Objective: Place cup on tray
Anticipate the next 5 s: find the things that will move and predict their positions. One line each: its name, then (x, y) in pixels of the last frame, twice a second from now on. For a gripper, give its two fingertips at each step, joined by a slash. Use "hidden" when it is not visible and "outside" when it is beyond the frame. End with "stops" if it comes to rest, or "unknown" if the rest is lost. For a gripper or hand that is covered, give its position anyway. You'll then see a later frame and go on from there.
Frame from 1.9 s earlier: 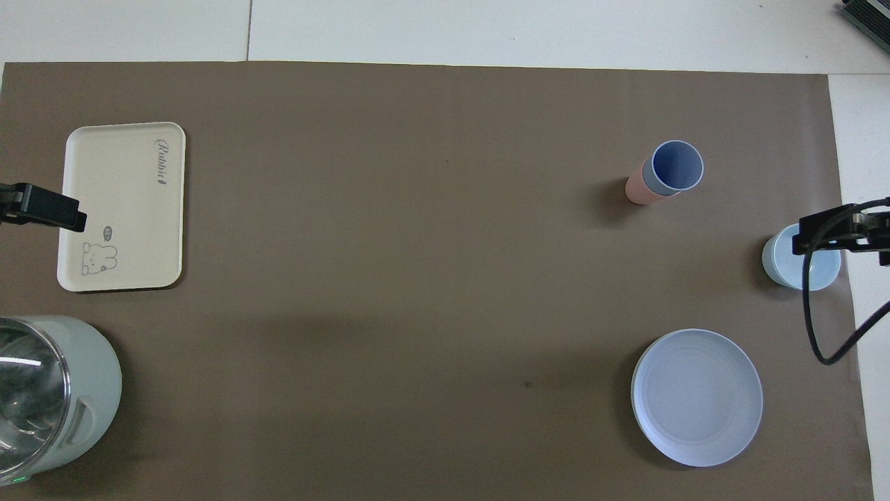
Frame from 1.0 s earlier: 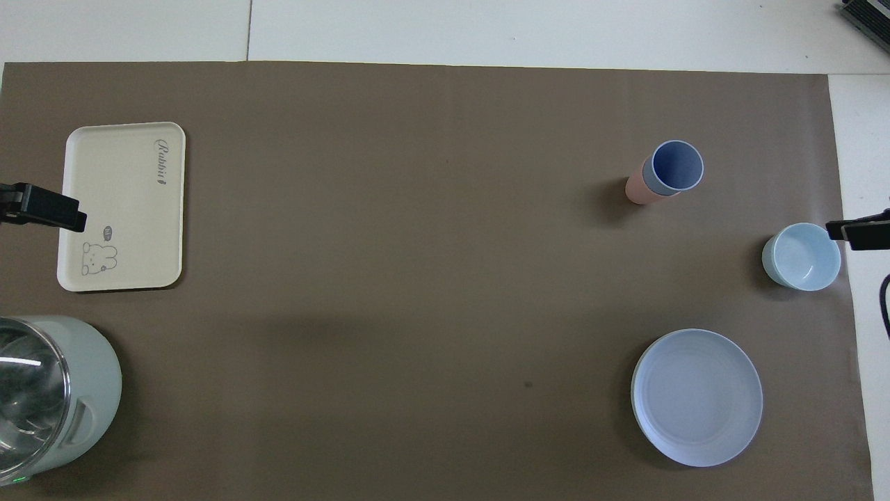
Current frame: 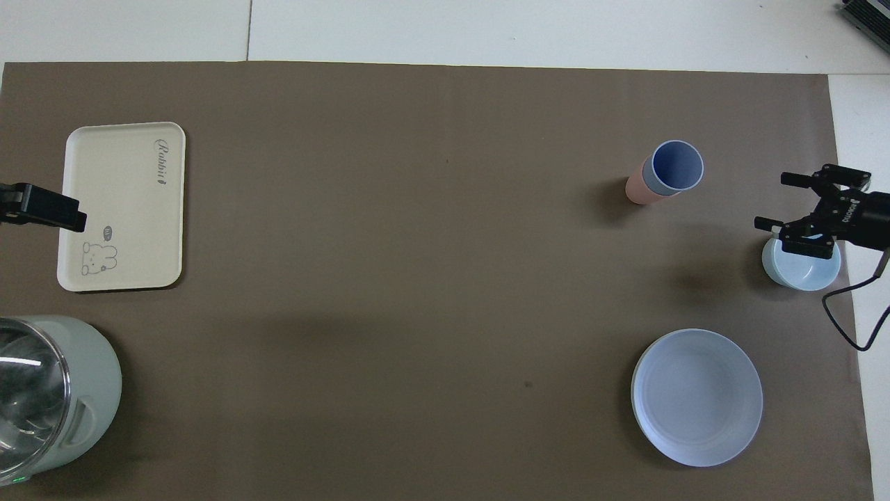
blue cup: (669, 170) (669, 170) (669, 170) (669, 170) (669, 170) (669, 170) (668, 169) (667, 168) (666, 168) (665, 161) (659, 146)
pink cup: (658, 177) (658, 177) (658, 177) (658, 177) (658, 177) (658, 177) (657, 176) (656, 175) (655, 174) (656, 168) (655, 153)
robot's left gripper: (75, 222)/outside (74, 220)/outside (71, 201)/outside (72, 198)/outside (75, 189)/outside (78, 186)/outside (79, 190)/outside (82, 192)/(2, 197) (81, 194)/(1, 197) (85, 194)/(7, 197) (144, 187)/(83, 193)
robot's right gripper: (781, 178)/(755, 219) (738, 189)/(718, 228) (713, 184)/(692, 223) (690, 182)/(667, 220) (679, 172)/(653, 209) (674, 169)/(647, 206) (672, 163)/(644, 200) (669, 158)/(640, 195) (660, 155)/(631, 189) (666, 145)/(638, 175) (654, 132)/(628, 172)

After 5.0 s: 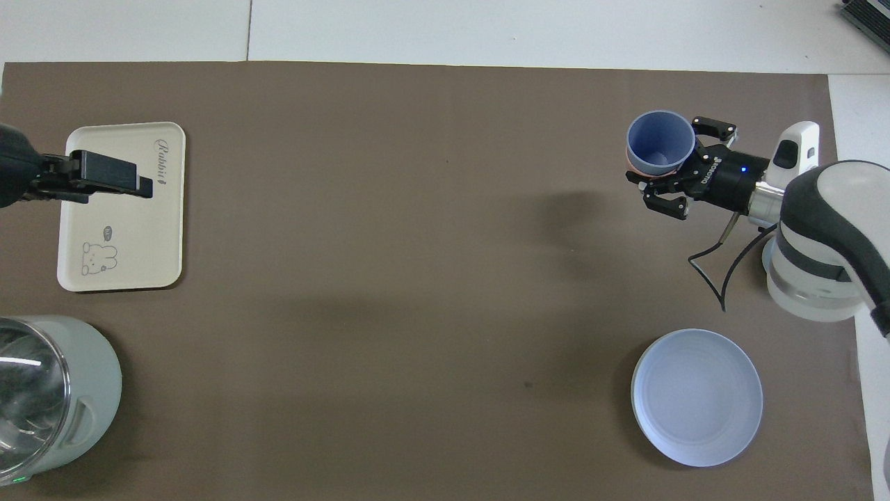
blue cup: (659, 146) (584, 160) (505, 188) (506, 193) (506, 193) (500, 190) (362, 152) (227, 125) (112, 168) (93, 196) (79, 196)
pink cup: (655, 153) (587, 169) (516, 198) (517, 203) (518, 203) (522, 202) (547, 185) (576, 167) (638, 143) (662, 152) (661, 167)
robot's left gripper: (145, 187)/(85, 193) (321, 166)/(275, 177) (461, 159)/(417, 174) (472, 162)/(436, 175) (480, 178)/(468, 182) (471, 188)/(467, 190) (368, 137)/(365, 138) (169, 113)/(166, 114) (46, 162)/(43, 162) (50, 196)/(47, 197) (45, 182)/(34, 186)
robot's right gripper: (654, 132)/(627, 173) (592, 149)/(568, 194) (528, 176)/(502, 223) (529, 180)/(505, 227) (531, 180)/(507, 227) (533, 180)/(509, 227) (533, 179)/(509, 226) (589, 140)/(557, 184) (651, 116)/(620, 151) (661, 129)/(634, 162) (662, 147)/(639, 179)

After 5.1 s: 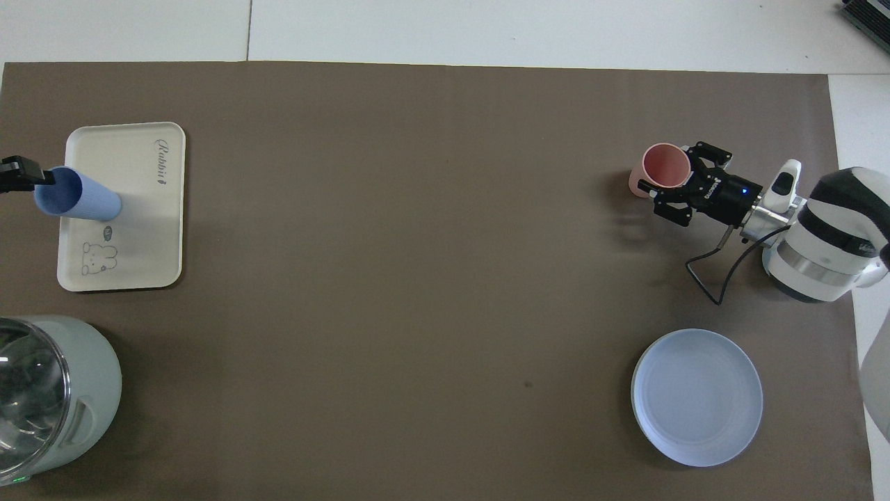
robot's left gripper: (45, 176)/(26, 182) (44, 155)/outside (82, 165)/(14, 163) (53, 181)/outside (57, 219)/outside (75, 205)/outside (73, 204)/outside (73, 202)/outside (65, 200)/outside (59, 201)/outside (59, 201)/outside
robot's right gripper: (661, 148)/(638, 180) (667, 149)/(640, 186) (685, 130)/(656, 172) (724, 133)/(696, 181) (749, 150)/(715, 197) (774, 171)/(718, 205) (846, 197)/(770, 210) (887, 242)/(802, 238) outside/(811, 250) (881, 256)/(799, 248) (879, 256)/(798, 249)

